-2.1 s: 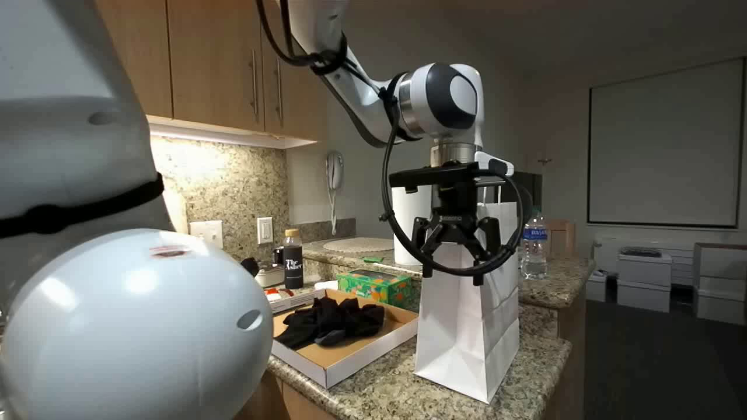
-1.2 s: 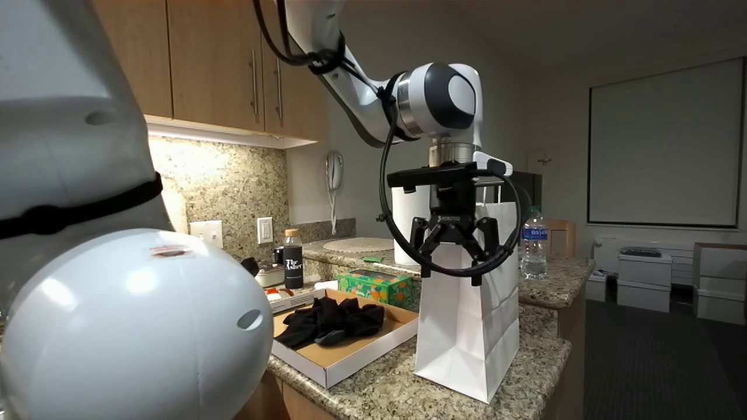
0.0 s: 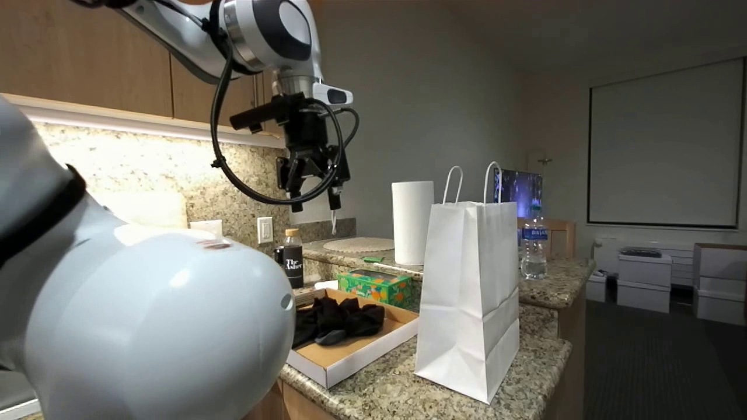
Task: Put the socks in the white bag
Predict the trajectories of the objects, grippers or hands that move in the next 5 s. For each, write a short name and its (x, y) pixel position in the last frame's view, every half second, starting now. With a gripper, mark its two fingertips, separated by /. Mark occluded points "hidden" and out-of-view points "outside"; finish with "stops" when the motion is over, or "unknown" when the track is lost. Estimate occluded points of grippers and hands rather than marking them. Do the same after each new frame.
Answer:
black sock: (303, 325) (303, 325) (303, 325) (303, 325) (303, 325) (303, 325) (303, 325) (304, 324) (305, 322) (307, 319) (309, 289)
gripper: (335, 210)/(301, 213) (325, 224)/(297, 223) (319, 245)/(292, 241) (315, 251)/(287, 248) (326, 279)/(301, 281) (340, 306)/(316, 303) (331, 309)/(307, 304) (333, 325)/(316, 322) (323, 319)/(317, 317) (321, 306)/(318, 306) (320, 266)/(317, 266)

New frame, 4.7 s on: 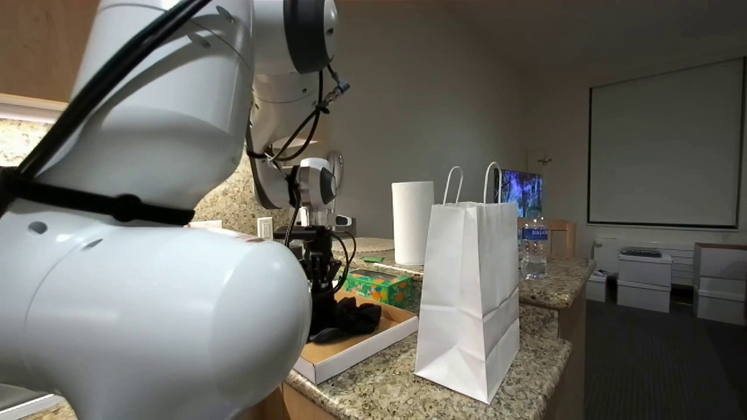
black sock: (307, 318) (310, 275) (317, 228) (333, 188) (349, 148) (371, 127) (434, 106) (493, 87) (471, 104) (456, 103) (465, 105)
gripper: (322, 297)/(318, 296) (320, 249)/(316, 249) (324, 203)/(320, 203) (346, 153)/(342, 154) (355, 126)/(351, 127) (375, 109)/(371, 110) (450, 59)/(447, 61) (494, 69)/(492, 72) (463, 88)/(462, 92) (454, 84)/(452, 87) (460, 85)/(459, 89)

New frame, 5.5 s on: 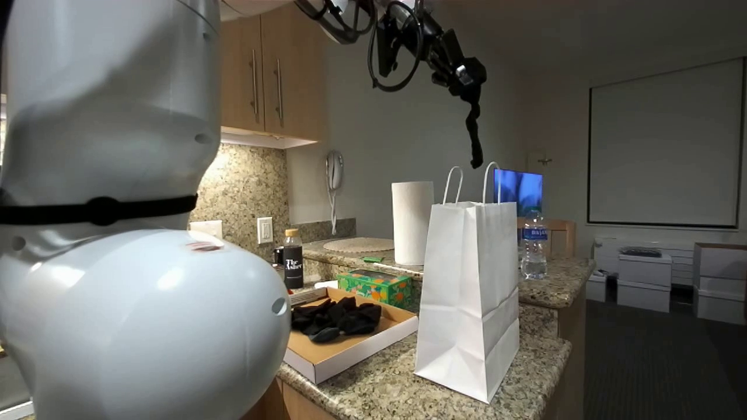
black sock: (474, 107) (464, 131) (451, 161) (453, 179) (459, 187) (463, 189) hidden hidden hidden hidden hidden
gripper: (471, 85)/(470, 88) (464, 111)/(462, 114) (447, 138)/(445, 141) (452, 163)/(450, 165) (456, 172)/(456, 174) (457, 172)/(456, 176) (462, 161)/(458, 173) (455, 125)/(449, 139) (397, 111)/(386, 119) (396, 114)/(385, 121) (409, 98)/(398, 107)

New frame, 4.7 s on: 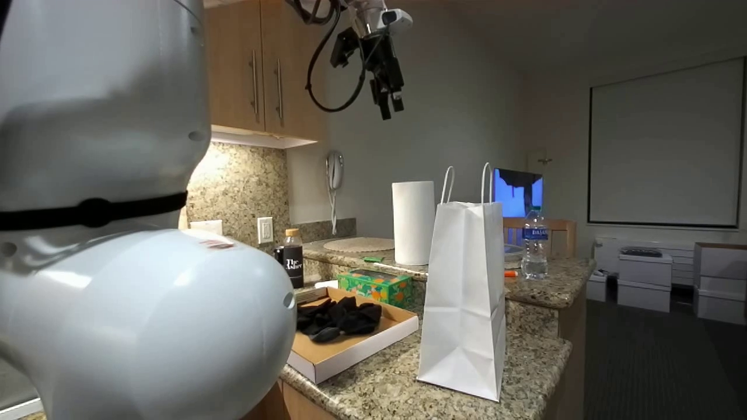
bunched black sock: (331, 313) (331, 313) (331, 313) (331, 313) (331, 313) (331, 313) (331, 313) (331, 314) (330, 313) (328, 305) (322, 263)
gripper: (399, 111)/(388, 119) (400, 107)/(387, 115) (355, 162)/(337, 165) (340, 178)/(319, 181) (335, 199)/(315, 197) (329, 260)/(311, 256) (329, 301)/(313, 294) (336, 317)/(321, 309) (329, 316)/(321, 312) (326, 304)/(324, 303) (318, 260)/(316, 259)

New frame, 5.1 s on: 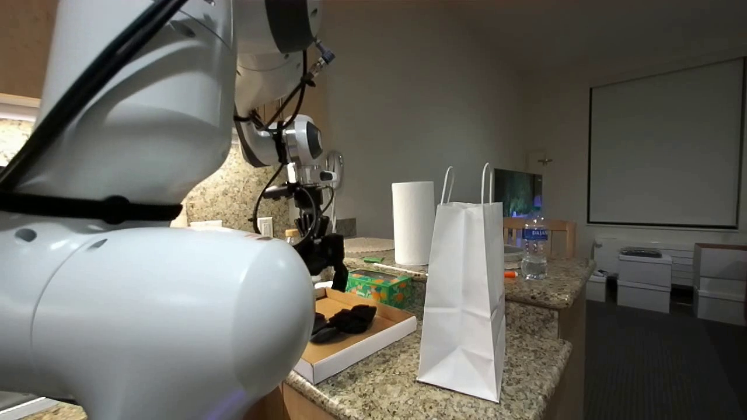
bunched black sock: (321, 257) (324, 199) (370, 152) (418, 113) (421, 112) (449, 137) (462, 146) (474, 153) (486, 160) (500, 162) (504, 158)
gripper: (317, 252)/(314, 251) (318, 195)/(315, 196) (358, 147)/(355, 148) (415, 105)/(411, 106) (417, 105)/(413, 107) (443, 127)/(440, 129) (458, 142)/(455, 143) (476, 137)/(473, 138) (479, 153)/(477, 153) (488, 155)/(488, 156) (496, 150)/(495, 151)

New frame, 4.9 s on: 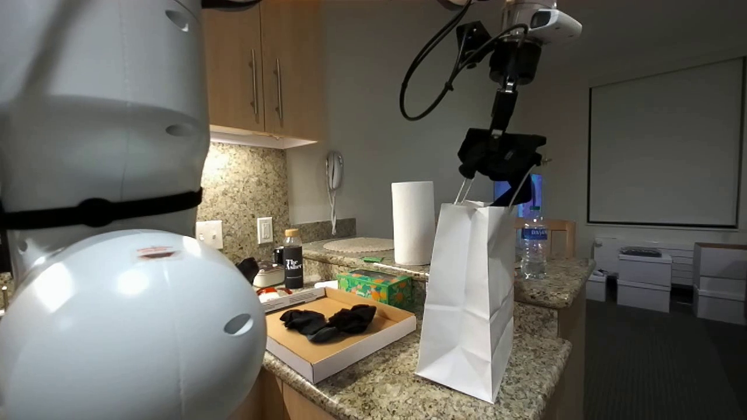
bunched black sock: (504, 160) (504, 153) (504, 153) (500, 159) (502, 167) (497, 165) (486, 169) hidden hidden hidden hidden
gripper: (492, 153)/(492, 153) (496, 144)/(496, 144) (493, 143)/(493, 143) (491, 150)/(491, 151) (493, 158)/(493, 160) (488, 154)/(489, 157) (476, 155)/(476, 158) (473, 159)/(474, 168) (473, 141)/(475, 158) (464, 97)/(457, 115) (412, 83)/(398, 99)

